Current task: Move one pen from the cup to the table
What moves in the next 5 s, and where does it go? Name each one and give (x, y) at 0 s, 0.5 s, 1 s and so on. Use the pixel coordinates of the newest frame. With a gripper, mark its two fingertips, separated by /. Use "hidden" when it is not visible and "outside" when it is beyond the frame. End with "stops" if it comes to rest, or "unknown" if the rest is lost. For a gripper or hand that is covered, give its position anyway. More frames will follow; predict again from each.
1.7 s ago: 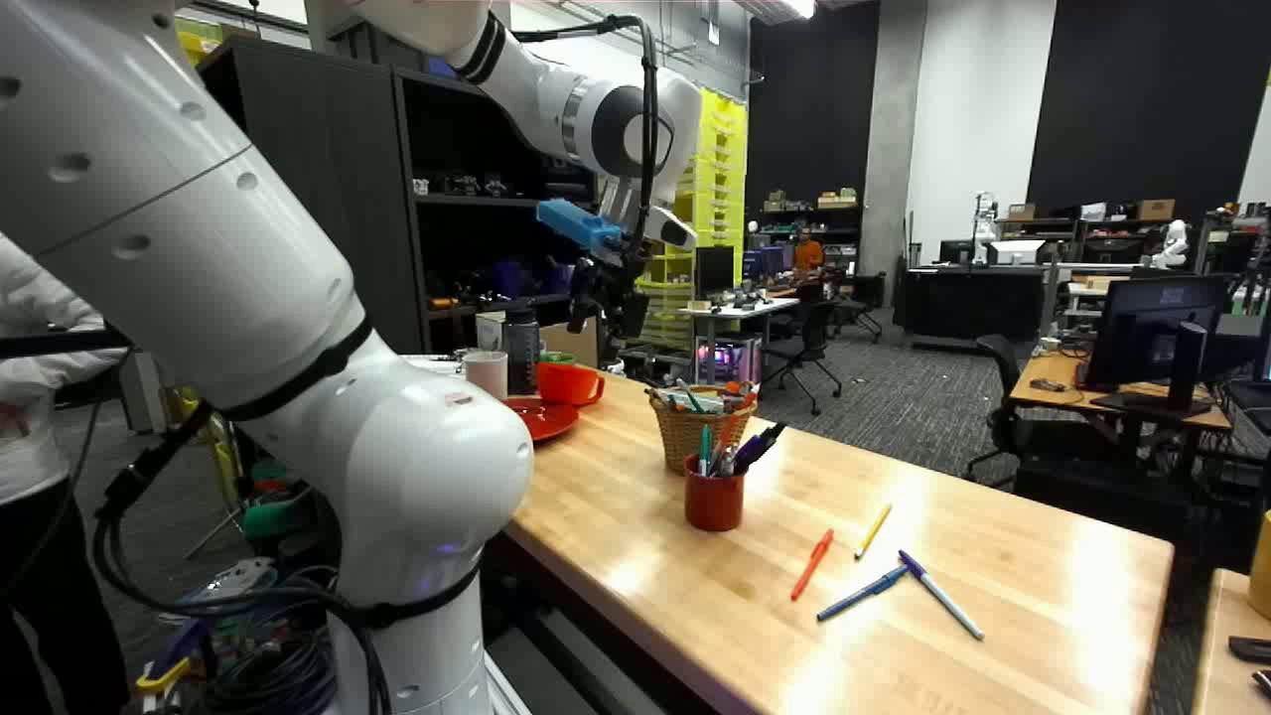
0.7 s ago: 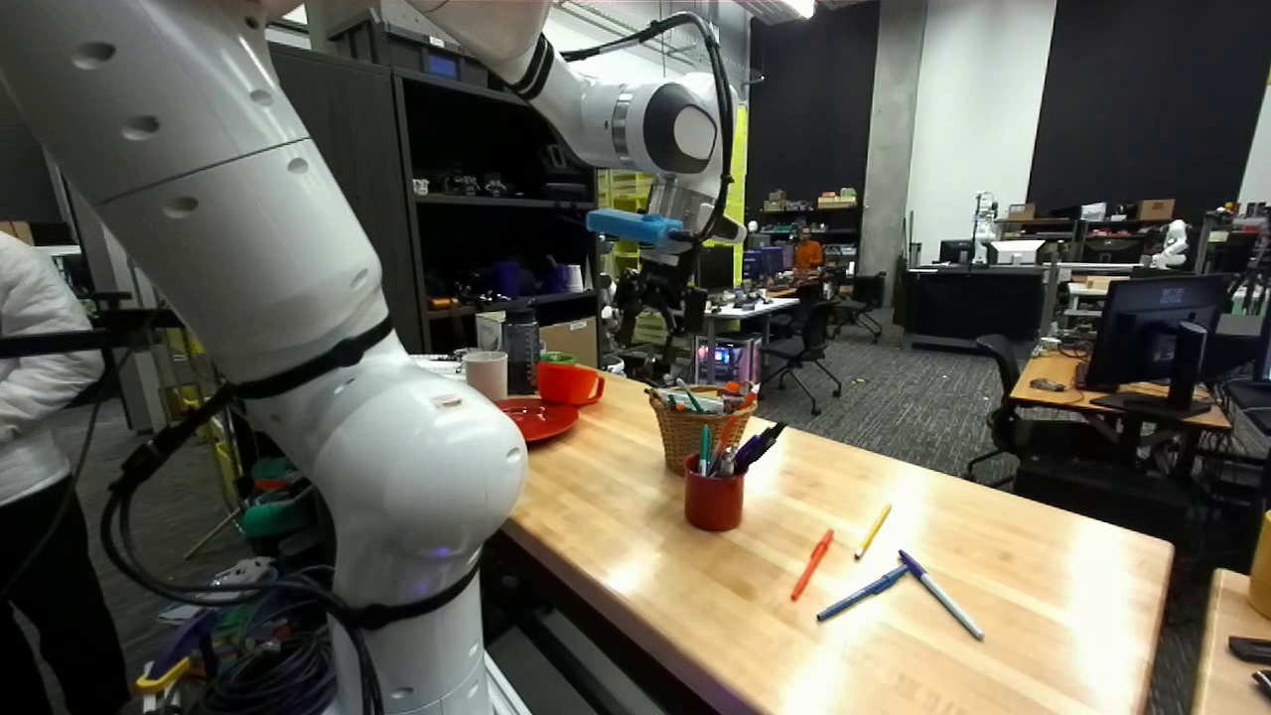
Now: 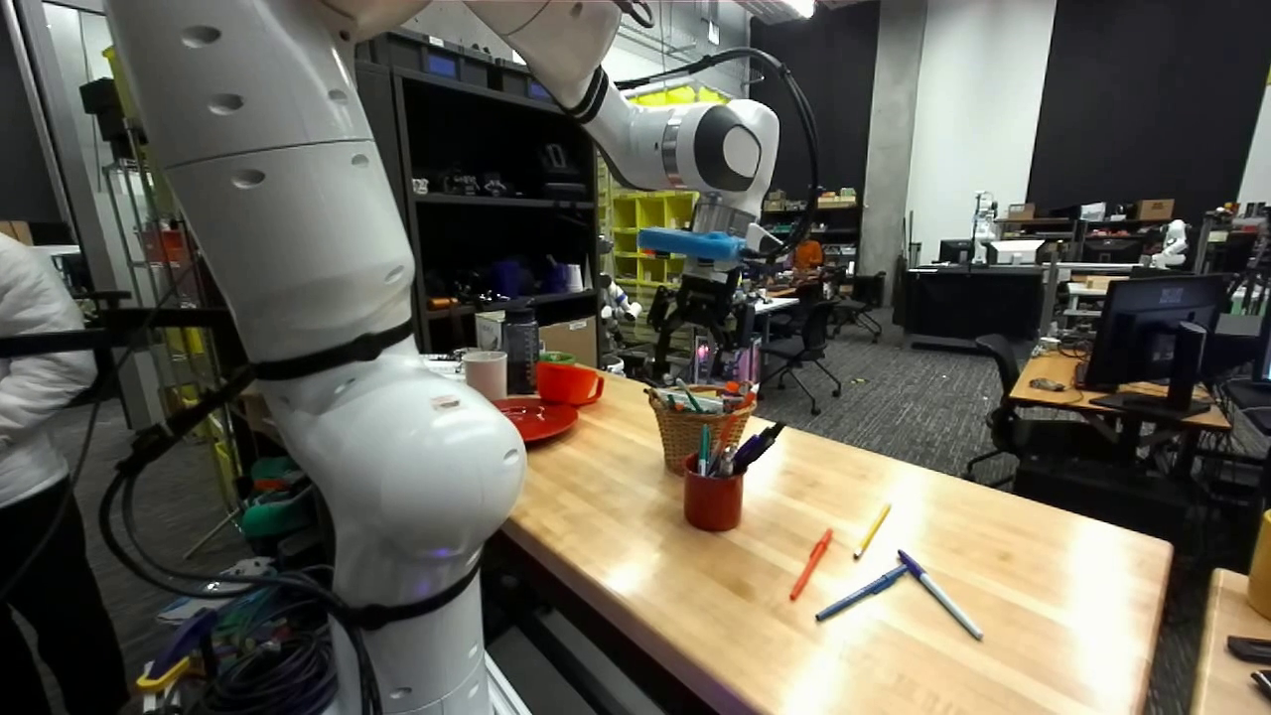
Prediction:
gripper: (712, 381)/(661, 364) (712, 383)/(661, 366) (728, 400)/(674, 385) (740, 409)/(685, 394) (750, 414)/(694, 397) (764, 417)/(706, 399) (764, 427)/(705, 407) (753, 434)/(694, 414) (743, 431)/(685, 412) stops

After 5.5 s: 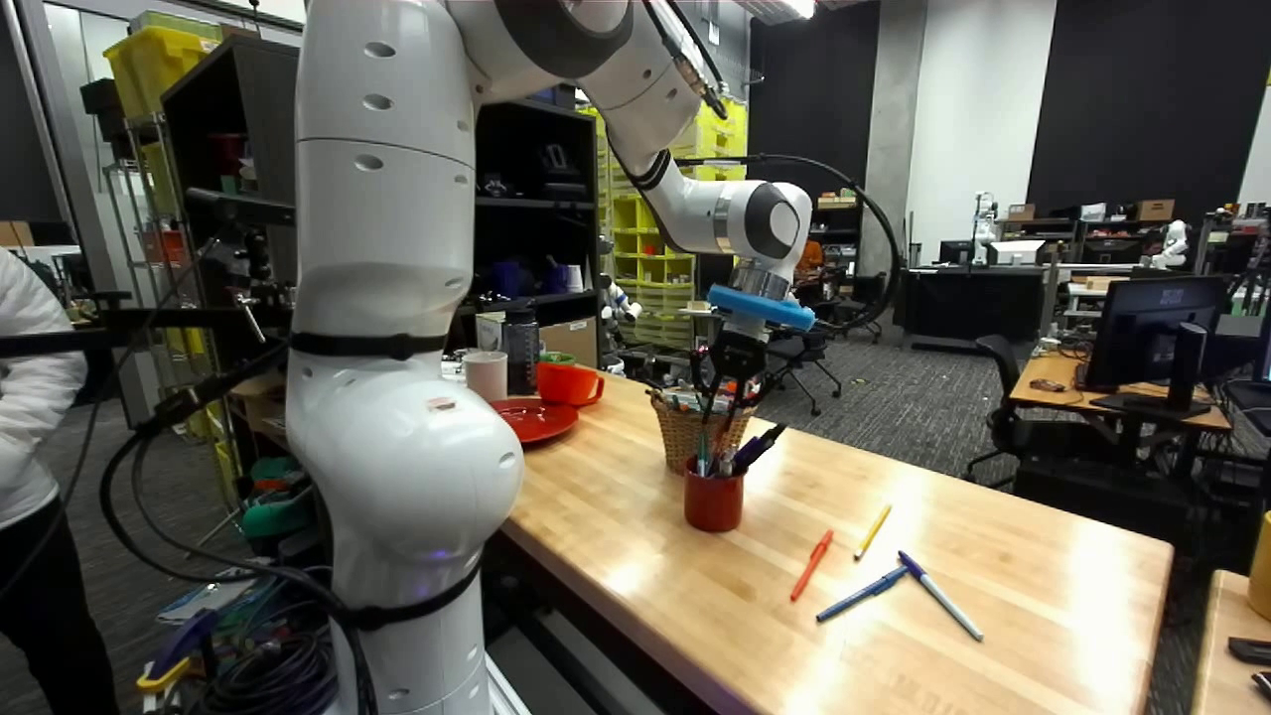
white pen with red cap: (711, 475) (711, 475) (711, 475) (711, 475) (709, 474) (706, 470) (715, 441) (732, 392) (749, 370) (808, 372) (866, 374)
gripper: (724, 433)/(703, 426) (715, 429)/(713, 429) (727, 432)/(697, 423) (734, 430)/(684, 414) (721, 432)/(702, 426) (717, 429)/(711, 427) (728, 403)/(721, 401) (747, 334)/(740, 333) (748, 330)/(741, 329) (802, 309)/(795, 309) (879, 305)/(871, 305)

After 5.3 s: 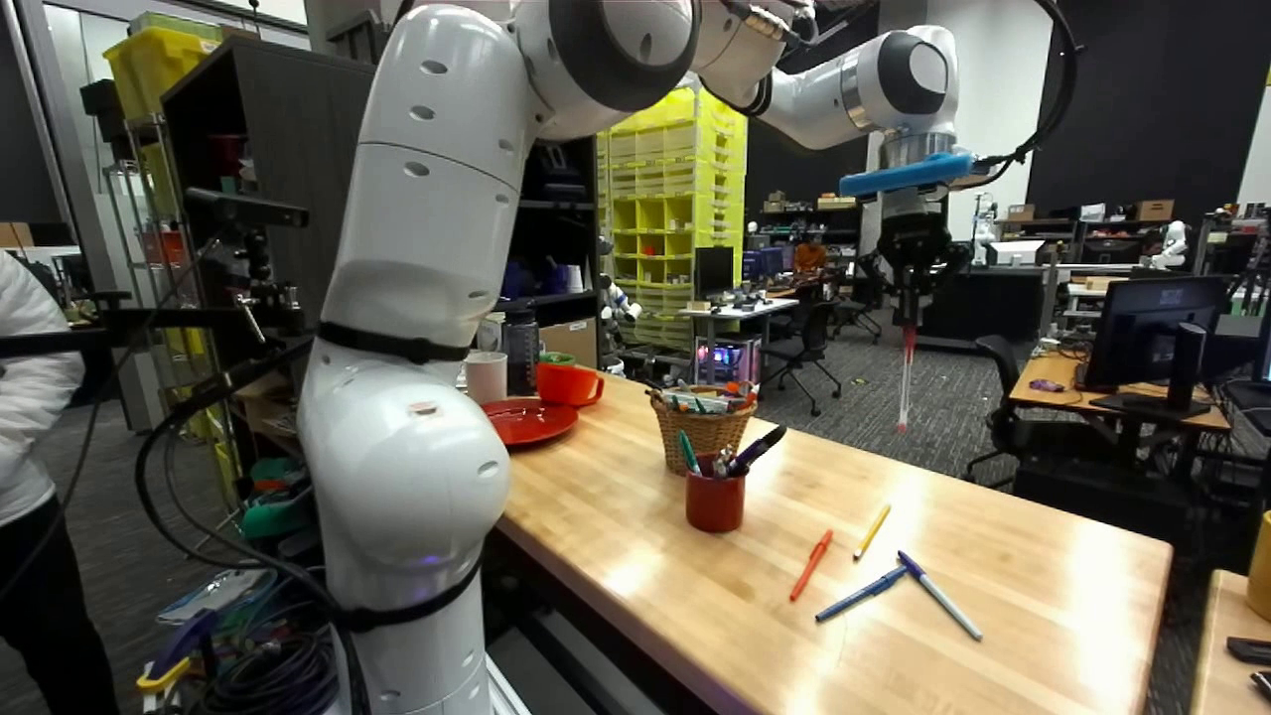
white pen with red cap: (906, 375) (924, 395) (959, 403) (1016, 426) (1018, 454) (999, 479) (969, 506) (954, 519) (943, 541) stops
gripper: (912, 327)/(904, 327) (930, 345)/(922, 345) (948, 347)/(940, 347) (1019, 382)/(1011, 383) (1022, 408)/(1013, 409) (992, 422)/(983, 422) (969, 458)/(960, 457) (958, 467)/(949, 467) (971, 465)/(932, 461) (976, 413)/(903, 403) (966, 340)/(888, 324)

